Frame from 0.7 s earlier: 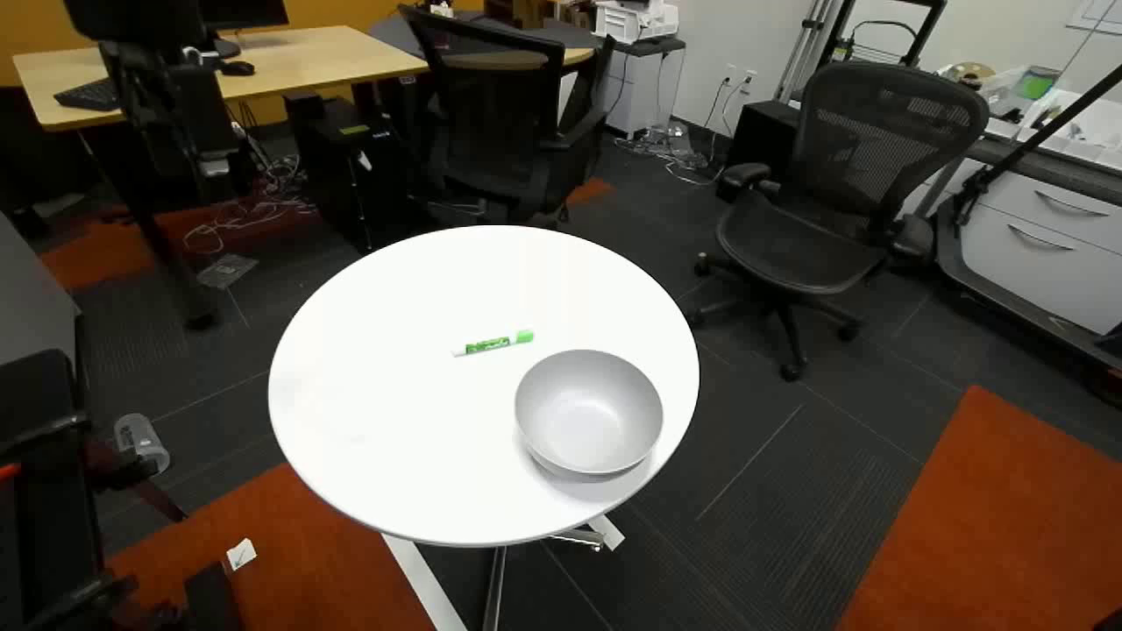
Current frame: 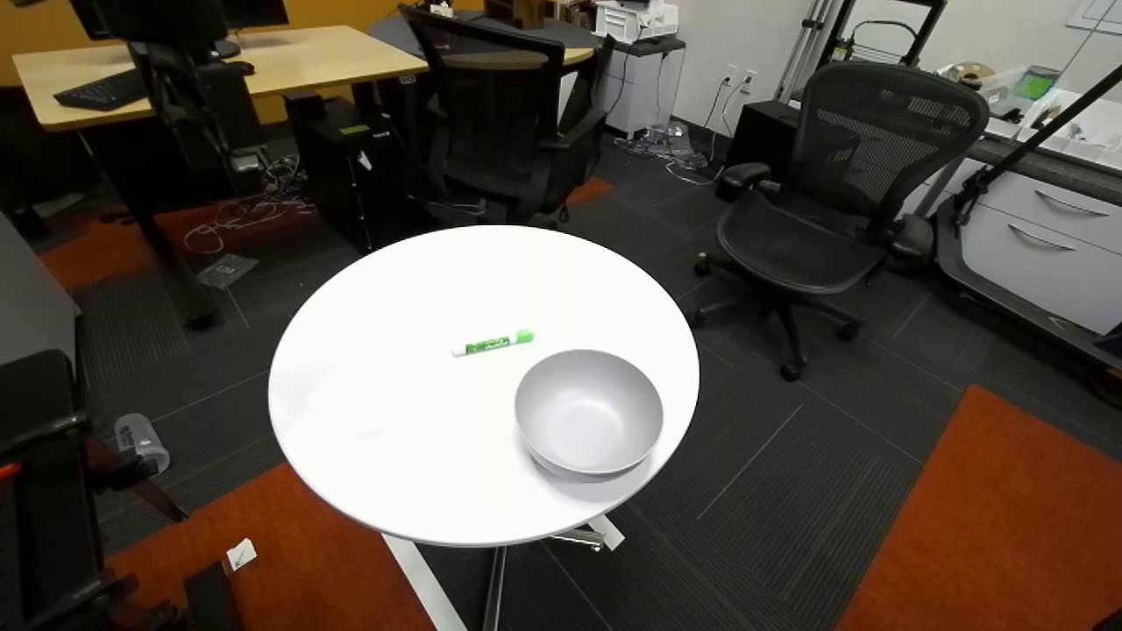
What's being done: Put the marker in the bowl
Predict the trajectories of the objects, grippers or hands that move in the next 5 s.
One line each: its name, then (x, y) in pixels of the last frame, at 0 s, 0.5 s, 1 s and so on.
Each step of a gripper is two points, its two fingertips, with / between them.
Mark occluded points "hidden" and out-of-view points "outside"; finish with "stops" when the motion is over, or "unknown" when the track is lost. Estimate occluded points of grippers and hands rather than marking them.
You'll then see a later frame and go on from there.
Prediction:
green and white marker: (493, 344) (493, 344) (493, 344) (493, 344) (493, 344) (493, 344) (493, 344) (493, 344) (494, 330) (516, 276) (547, 282)
gripper: (254, 192)/(209, 167) (377, 220)/(345, 186) (437, 273)/(414, 234) (464, 311)/(447, 271) (487, 326)/(471, 286) (502, 339)/(487, 299) (516, 350)/(501, 309) (520, 351)/(513, 329) (519, 346)/(516, 337) (540, 270)/(536, 263) (604, 257)/(600, 246)

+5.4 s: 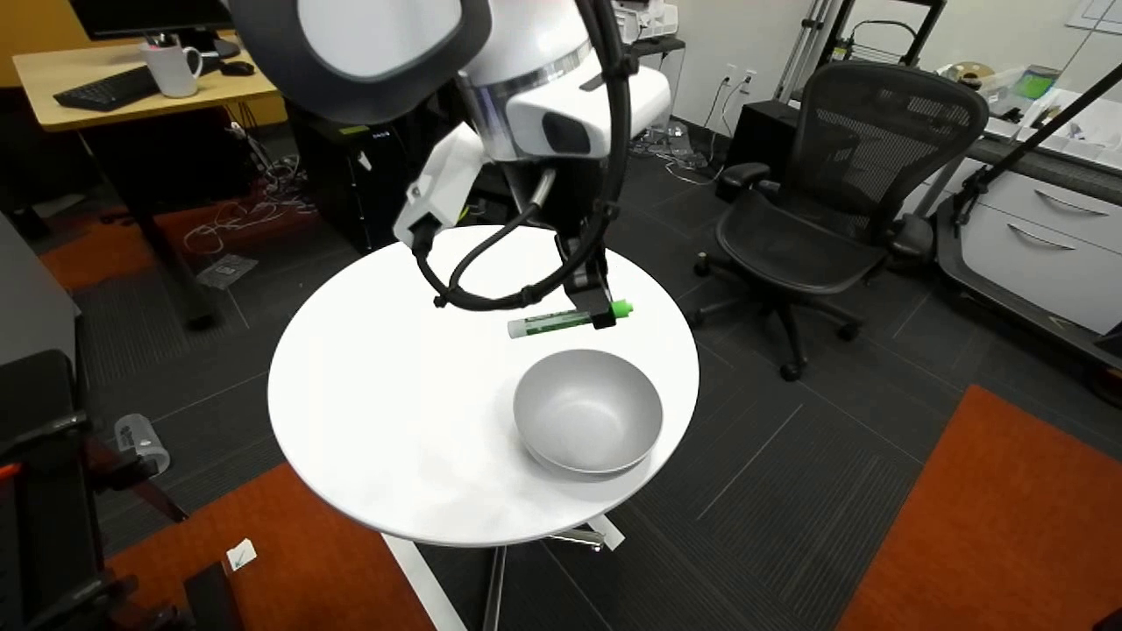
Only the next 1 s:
green and white marker: (570, 319) (568, 359) (593, 373)
gripper: (608, 322)/(606, 310) (602, 366)/(601, 353) (625, 379)/(625, 362)

